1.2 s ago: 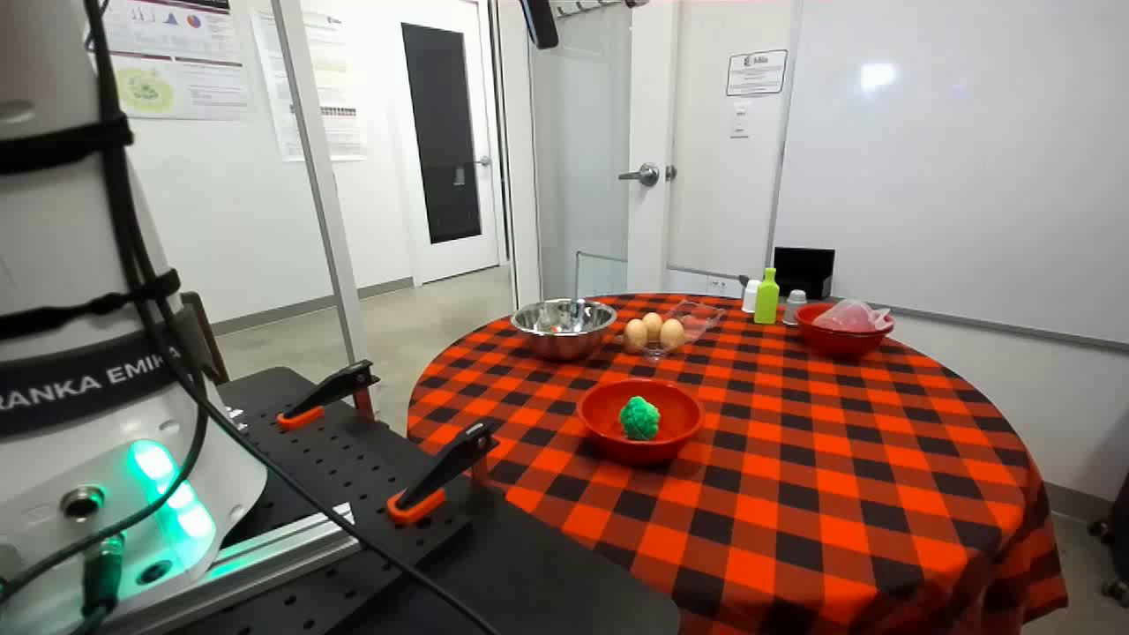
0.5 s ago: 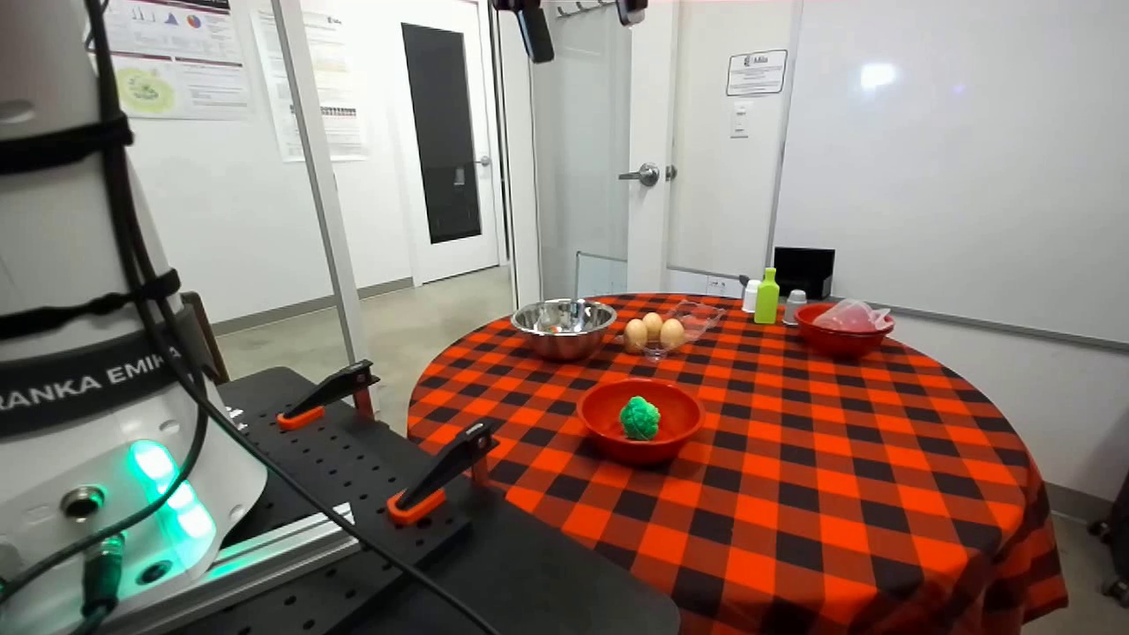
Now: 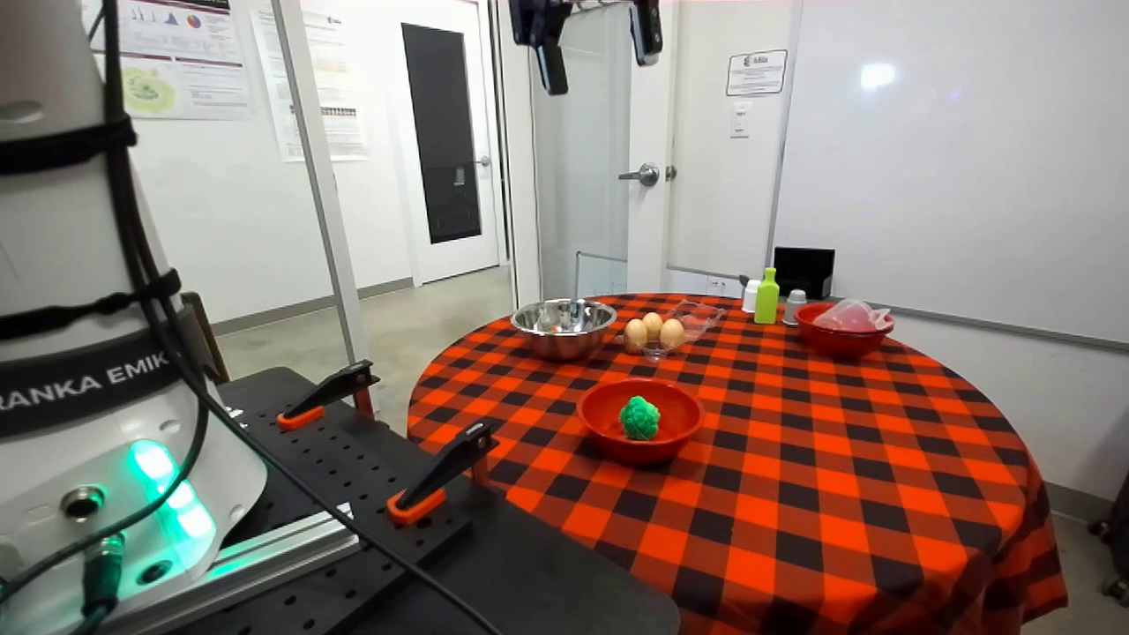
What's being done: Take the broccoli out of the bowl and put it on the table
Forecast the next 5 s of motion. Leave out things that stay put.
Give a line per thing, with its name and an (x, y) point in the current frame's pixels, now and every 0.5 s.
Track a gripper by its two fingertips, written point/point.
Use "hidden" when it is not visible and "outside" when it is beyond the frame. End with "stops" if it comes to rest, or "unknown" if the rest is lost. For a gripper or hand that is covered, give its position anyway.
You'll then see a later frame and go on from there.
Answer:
green toy broccoli: (639, 418) (639, 418) (639, 418) (639, 418) (639, 418) (639, 418) (643, 418) (650, 420) (651, 421) (654, 400) (624, 337)
gripper: (654, 65)/(569, 95) (641, 193)/(567, 201) (661, 278)/(590, 280) (671, 344)/(605, 336) (673, 386)/(609, 374) (677, 409)/(615, 395) (678, 425)/(618, 410) (671, 434)/(637, 425) (665, 433)/(650, 429) (667, 413)/(652, 410) (642, 349)/(627, 347)

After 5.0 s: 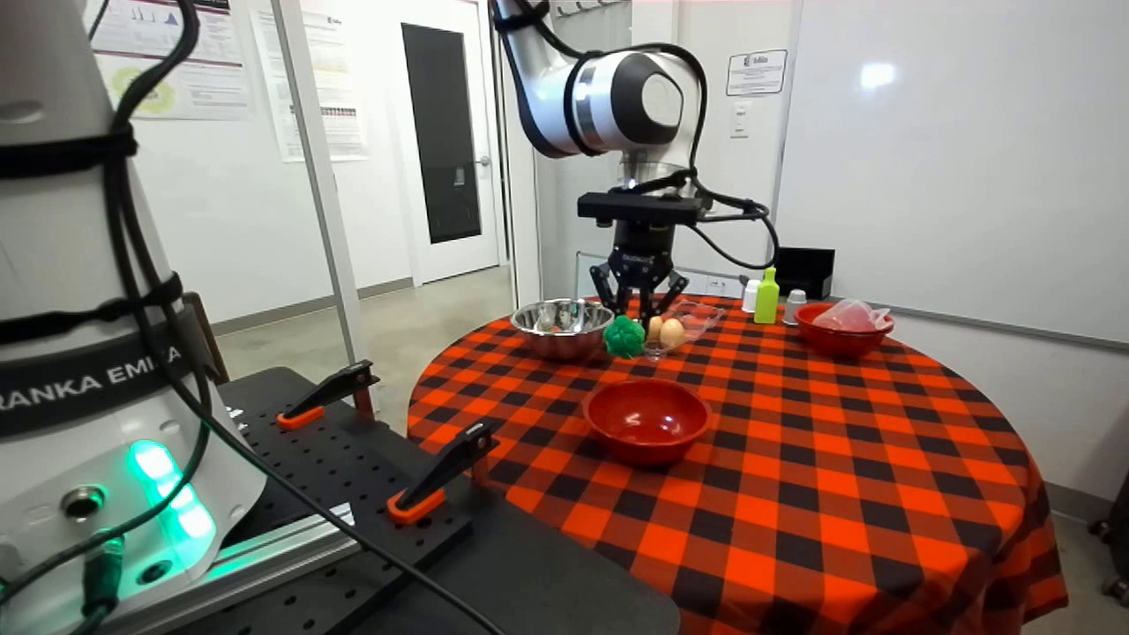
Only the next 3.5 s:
green toy broccoli: (624, 337) (565, 320) (547, 353) (555, 374) (561, 390) stops
gripper: (642, 349)/(627, 347) (577, 329)/(563, 326) (557, 361)/(543, 358) (561, 389)/(548, 386) (578, 397)/(558, 392) (596, 393)/(549, 382) (614, 357)/(561, 349) (620, 314)/(564, 307)

